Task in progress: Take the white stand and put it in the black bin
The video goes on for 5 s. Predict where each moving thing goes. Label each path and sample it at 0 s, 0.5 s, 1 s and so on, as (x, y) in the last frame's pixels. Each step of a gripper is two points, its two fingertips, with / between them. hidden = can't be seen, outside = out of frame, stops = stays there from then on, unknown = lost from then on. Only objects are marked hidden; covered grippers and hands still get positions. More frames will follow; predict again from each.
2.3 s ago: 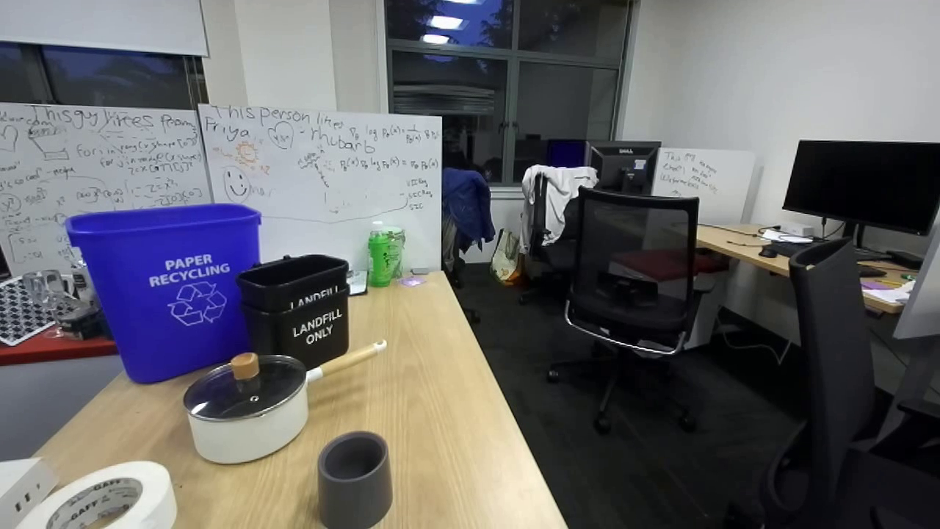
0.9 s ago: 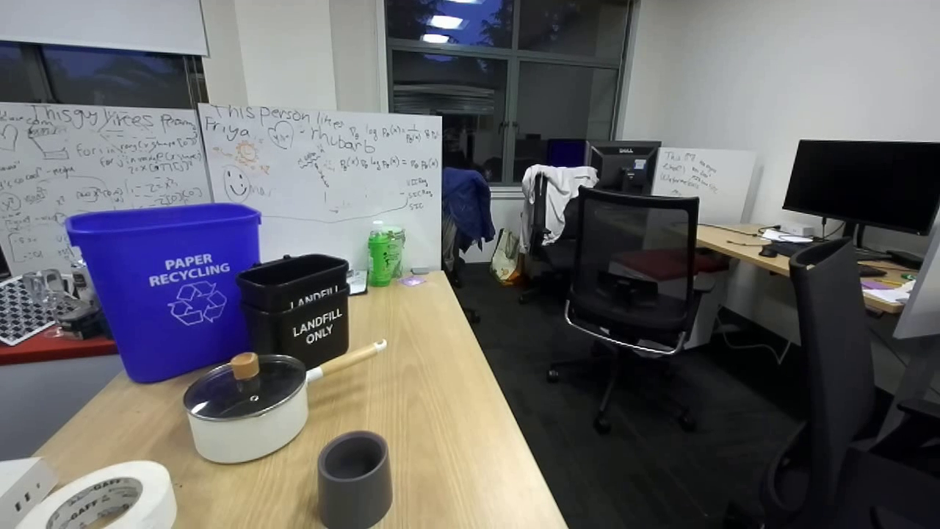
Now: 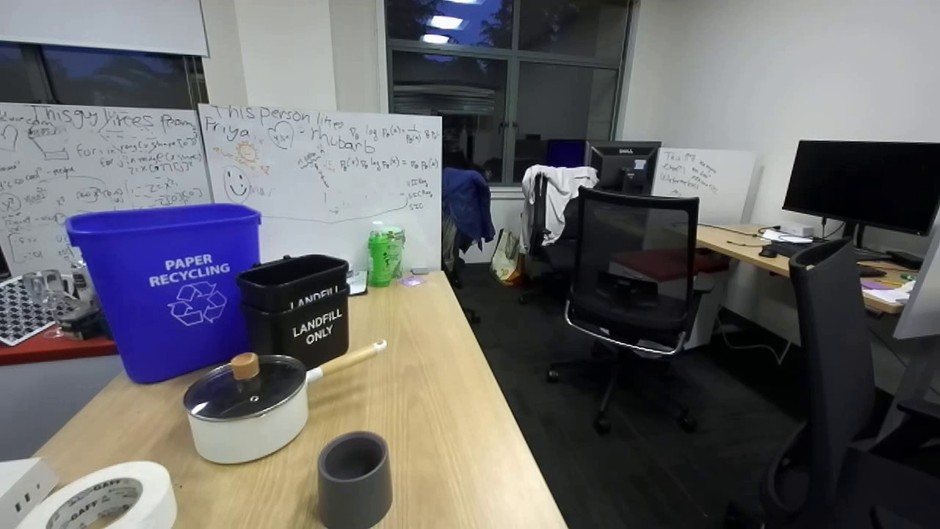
white stand: hidden hidden hidden hidden hidden hidden hidden (94, 423) (146, 379) (169, 336) (185, 298)
gripper: outside outside outside outside outside outside outside (75, 406)/(96, 384) (114, 361)/(131, 343) (138, 315)/(152, 299) (183, 287)/(195, 271)

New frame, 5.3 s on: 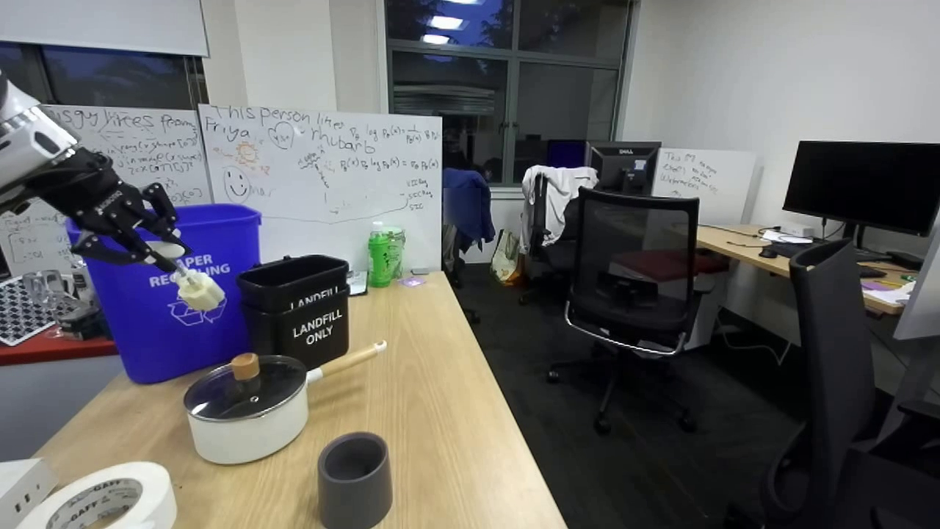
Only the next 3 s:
white stand: (188, 278) (211, 240) (257, 251) (270, 267) hidden hidden hidden
gripper: (175, 269)/(187, 255) (200, 225)/(209, 212) (245, 244)/(252, 229) (254, 245)/(263, 223) (238, 252)/(251, 211) (246, 233)/(256, 191) (246, 233)/(257, 191)

